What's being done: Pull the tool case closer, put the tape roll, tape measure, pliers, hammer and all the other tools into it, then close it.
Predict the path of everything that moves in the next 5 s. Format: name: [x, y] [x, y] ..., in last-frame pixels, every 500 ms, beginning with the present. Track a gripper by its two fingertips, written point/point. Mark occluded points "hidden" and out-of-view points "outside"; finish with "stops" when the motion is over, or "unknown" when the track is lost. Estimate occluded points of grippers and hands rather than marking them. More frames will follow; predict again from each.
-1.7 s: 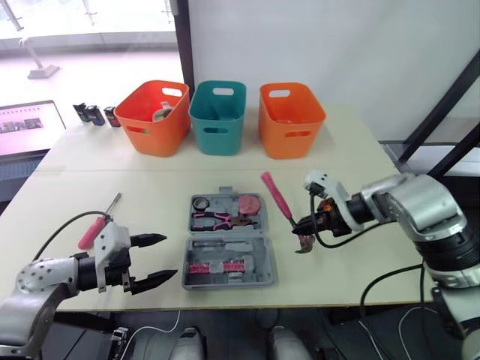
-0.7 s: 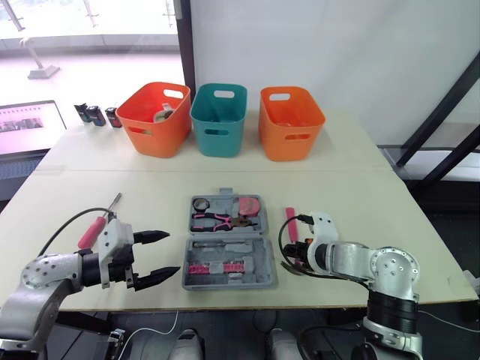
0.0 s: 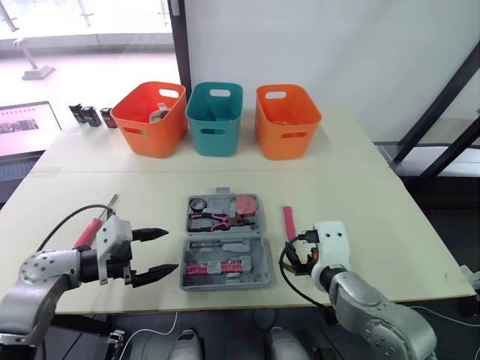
pink-handled hammer: [293, 242] [297, 240] [300, 238] [301, 235] [297, 231] [287, 230] [252, 238] [217, 245] [216, 250] stops
left gripper: [169, 232]/[179, 265] [167, 231]/[177, 265] [165, 231]/[175, 264] [163, 231]/[173, 264] [163, 231]/[173, 264] [162, 233]/[171, 265] [156, 239]/[166, 271] [151, 245]/[161, 277] stops
right gripper: [288, 245]/[298, 247] [291, 245]/[301, 247] [295, 246]/[305, 246] [296, 246]/[306, 244] [294, 245]/[303, 242] [286, 243]/[295, 241] [260, 242]/[265, 245] [234, 240]/[235, 249] [233, 245]/[235, 254] stops

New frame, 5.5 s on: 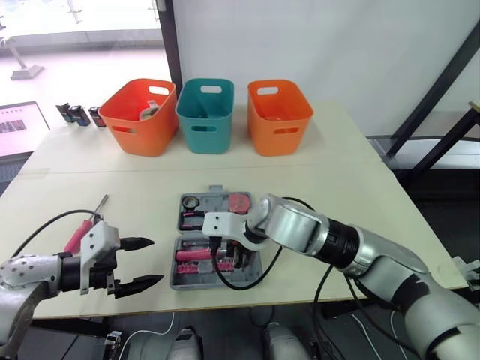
pink-handled screwdriver: [94, 223] [94, 223] [94, 223] [94, 223] [94, 223] [94, 223] [94, 223] [94, 223] [96, 221] [102, 213] [107, 206]
left gripper: [155, 242]/[164, 276] [155, 242]/[164, 276] [156, 240]/[165, 274] [156, 240]/[165, 274] [155, 240]/[165, 272] [122, 242]/[138, 269] [67, 251]/[92, 268] [64, 244]/[89, 251] [80, 222]/[102, 219] [93, 214]/[108, 214] [106, 207]/[113, 210]
right gripper: [231, 249]/[232, 258] [229, 245]/[227, 259] [226, 246]/[224, 260] [226, 251]/[225, 259] [230, 253]/[228, 259] [268, 243]/[262, 253] [333, 227]/[318, 246] [324, 218]/[307, 243] [281, 201]/[267, 232] [270, 203]/[258, 236] [259, 204]/[249, 239]

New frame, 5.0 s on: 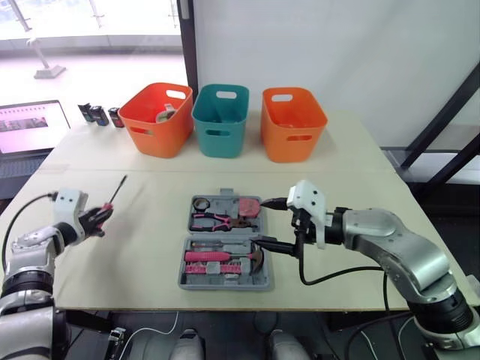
pink-handled screwdriver: [107, 206] [159, 218] [193, 241] [209, 259] [219, 268] [222, 275] stops
left gripper: [106, 207]/[113, 210] [155, 214]/[162, 224] [185, 235]/[189, 248] [199, 252]/[201, 265] [211, 262]/[213, 273] [216, 267]/[217, 279] [214, 262]/[217, 277] [212, 256]/[216, 274] [214, 258]/[217, 271] [218, 269]/[219, 273] [212, 267]/[214, 271]
right gripper: [259, 204]/[249, 239] [270, 201]/[258, 235] [275, 197]/[263, 232] [275, 200]/[263, 233] [275, 202]/[263, 236] [276, 206]/[264, 239] [275, 206]/[263, 240] [274, 207]/[263, 241] [273, 207]/[263, 241] [274, 208]/[263, 242] [277, 210]/[267, 241]

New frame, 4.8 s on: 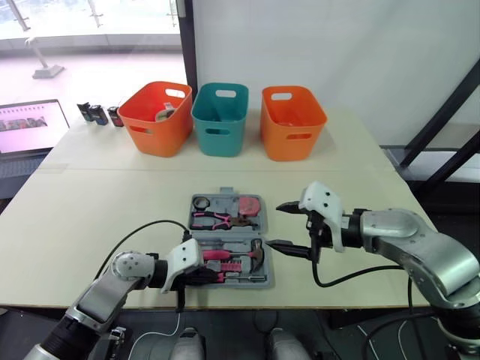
pink-handled hammer: [222, 257] [222, 257] [222, 257] [222, 260] [222, 271] stops
pink-handled screwdriver: [223, 277] [223, 277] [223, 277] [222, 280] [218, 295] stops
grey plastic tool case: [226, 241] [226, 241] [226, 241] [225, 244] [223, 256] stops
left gripper: [217, 274]/[219, 278] [200, 253]/[201, 257] [174, 228]/[175, 230] [189, 230]/[190, 233] [191, 241]/[191, 244] [185, 247]/[185, 249] [182, 247]/[182, 249] [179, 247]/[180, 250] [194, 264]/[195, 267] [203, 274]/[204, 277] [201, 277]/[202, 280]
right gripper: [275, 209]/[265, 242] [280, 214]/[270, 239] [276, 228]/[274, 231] [261, 233]/[260, 236] [260, 247]/[259, 250] [255, 245]/[253, 247] [267, 237]/[266, 240] [280, 230]/[278, 233] [275, 225]/[274, 228] [263, 221]/[262, 224] [244, 216]/[244, 220]

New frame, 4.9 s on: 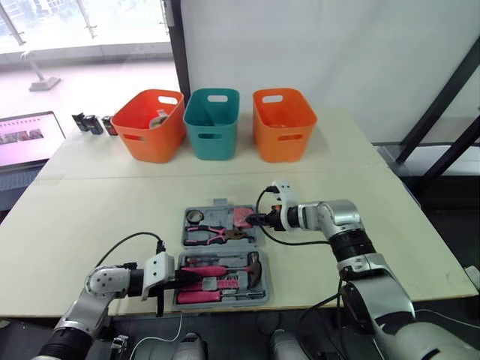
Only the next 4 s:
grey plastic tool case: [223, 254] [219, 257] [218, 254] [217, 253] [216, 252] [215, 260] [215, 270] [217, 277] [217, 277]
left gripper: [202, 277]/[203, 280] [199, 279]/[199, 282] [199, 278]/[199, 281] [198, 278]/[198, 281] [196, 276]/[197, 279] [162, 269]/[164, 272] [128, 259]/[130, 261] [126, 245]/[127, 247] [125, 239]/[126, 241]
right gripper: [246, 218]/[246, 221] [235, 211]/[236, 215] [226, 208]/[227, 211] [226, 209]/[227, 213] [227, 210]/[228, 214] [237, 215]/[235, 226] [257, 220]/[253, 241] [298, 218]/[294, 251] [304, 220]/[301, 258]

